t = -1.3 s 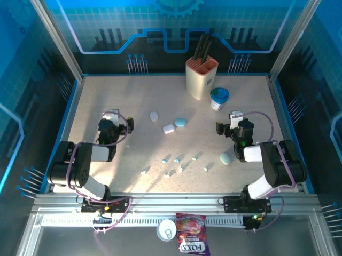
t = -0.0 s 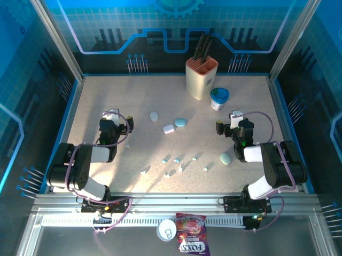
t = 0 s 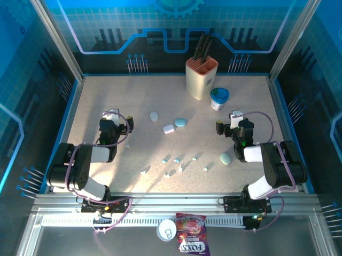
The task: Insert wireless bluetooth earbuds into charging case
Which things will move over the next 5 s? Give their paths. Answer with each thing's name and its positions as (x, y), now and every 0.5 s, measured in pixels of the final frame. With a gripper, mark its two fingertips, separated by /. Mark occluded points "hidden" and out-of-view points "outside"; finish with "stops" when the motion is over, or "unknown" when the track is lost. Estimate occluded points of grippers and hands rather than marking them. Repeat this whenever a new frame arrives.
white earbud charging case: (154, 116) hidden hidden hidden hidden hidden hidden hidden (173, 135) (176, 138) (179, 138)
robot's left gripper: (111, 116)/(129, 116) (115, 112)/(135, 111) (129, 123)/(147, 120) (146, 119)/(162, 117) (152, 119)/(162, 118) (153, 119)/(160, 119) (148, 131)/(155, 131) (165, 136)/(169, 141) (172, 138)/(175, 143) (175, 139)/(177, 145) (176, 134)/(179, 146)
robot's right gripper: (221, 120)/(240, 118) (215, 115)/(234, 111) (184, 130)/(200, 121) (179, 134)/(196, 125) (180, 135)/(197, 125) (181, 139)/(196, 129) (188, 137)/(205, 130) (190, 128)/(204, 130) (181, 131)/(189, 136) (175, 131)/(179, 136) (178, 131)/(179, 134)

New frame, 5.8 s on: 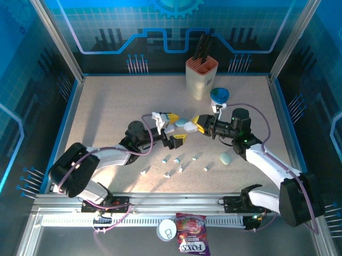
white earbud charging case: (191, 127) (193, 126) (194, 125) (195, 124) (196, 124) stops
robot's left gripper: (180, 118)/(187, 135) (192, 120)/(196, 137) (196, 120)/(198, 131) (197, 119)/(199, 130) (198, 120)/(200, 132) stops
robot's right gripper: (193, 118)/(194, 121) (196, 117)/(196, 120) (198, 117)/(197, 120) (199, 115)/(198, 118) (201, 116)/(200, 119) (202, 116)/(200, 119) (202, 115)/(201, 118) (203, 114)/(201, 119) (203, 119)/(202, 124) stops

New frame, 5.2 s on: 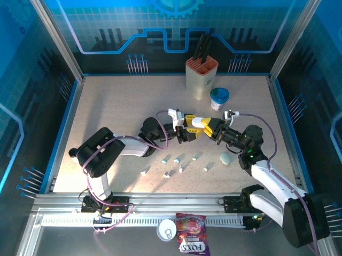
white earbud charging case: (198, 123) (198, 123) (199, 123) (192, 126) (189, 129) (188, 130) (187, 131) (186, 131) (184, 130) stops
robot's left gripper: (201, 121)/(202, 130) (202, 121)/(203, 129) (202, 122)/(203, 129) (194, 125)/(195, 132) (192, 129)/(192, 135) (191, 131)/(191, 137) (190, 131)/(190, 137) (189, 130)/(189, 136) (187, 131)/(187, 137) stops
robot's right gripper: (203, 119)/(202, 122) (203, 119)/(202, 122) (205, 117)/(202, 124) (205, 118)/(215, 116) (187, 129)/(200, 114) (192, 116)/(208, 103) (193, 119)/(207, 105) (187, 132)/(199, 115) (189, 121)/(203, 107) (186, 125)/(192, 116) (187, 122)/(187, 122)

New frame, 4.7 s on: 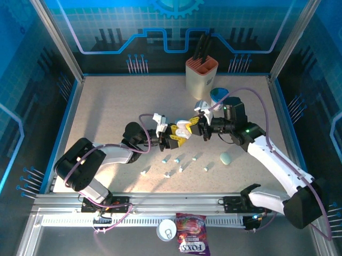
white earbud charging case: (183, 130) (183, 129) (183, 128) (182, 128) (179, 125) (162, 112) (148, 101) (145, 98) stops
robot's left gripper: (186, 133)/(186, 139) (186, 130)/(186, 140) (186, 129)/(186, 139) (186, 130)/(186, 137) (184, 131)/(184, 137) (166, 115)/(168, 121) (150, 100)/(153, 105) (148, 98)/(152, 103) stops
robot's right gripper: (186, 124)/(187, 123) (186, 121)/(187, 120) (185, 121)/(186, 121) (185, 121)/(186, 120) (183, 127)/(192, 112) (198, 122)/(208, 119) (169, 152)/(179, 155) (144, 168)/(151, 172) (142, 170)/(147, 173) (140, 169)/(144, 172) (139, 168)/(142, 170)

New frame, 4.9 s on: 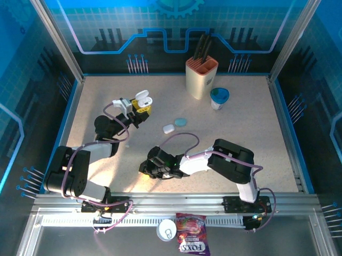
white earbud charging case: (144, 100) (144, 100) (148, 104) (161, 117) (172, 123) (181, 128) (187, 131) stops
robot's left gripper: (147, 100)/(151, 105) (147, 100)/(151, 105) (148, 103)/(152, 109) (166, 120)/(169, 126) (177, 126)/(180, 132) (182, 128)/(184, 134) (188, 131)/(190, 137) (189, 133)/(192, 139) stops
robot's right gripper: (139, 168)/(142, 170) (141, 166)/(144, 168) (166, 151)/(169, 152) (195, 146)/(198, 147) (196, 138)/(199, 139) (203, 140)/(207, 141) (198, 137)/(201, 137) (190, 133)/(193, 134) (186, 133)/(189, 133) stops

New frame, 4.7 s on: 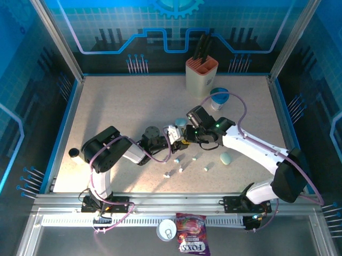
white earbud charging case: (187, 133) (187, 132) (180, 123) (161, 102) (149, 92) (138, 81) (136, 79) (135, 79) (139, 82) (150, 90) (159, 98)
white earbud: hidden hidden (179, 125) (160, 106) (148, 95) (137, 84) (135, 83) (134, 83) (138, 85) (149, 93) (158, 101)
robot's left gripper: (191, 134)/(192, 140) (191, 133)/(193, 139) (186, 127)/(188, 133) (163, 103)/(167, 109) (143, 82)/(148, 86) (138, 81)/(143, 84) (138, 82)/(143, 85) (137, 82)/(143, 85) (139, 82)/(144, 86) (160, 100)/(165, 104) (161, 100)/(165, 105)
robot's right gripper: (187, 134)/(190, 135) (185, 133)/(195, 135) (200, 132)/(210, 135) (184, 135)/(193, 137) (141, 144)/(150, 140) (129, 148)/(135, 143) (124, 146)/(129, 143) (126, 145)/(129, 143) (157, 142)/(159, 141) (195, 146)/(198, 146) (189, 147)/(196, 148)

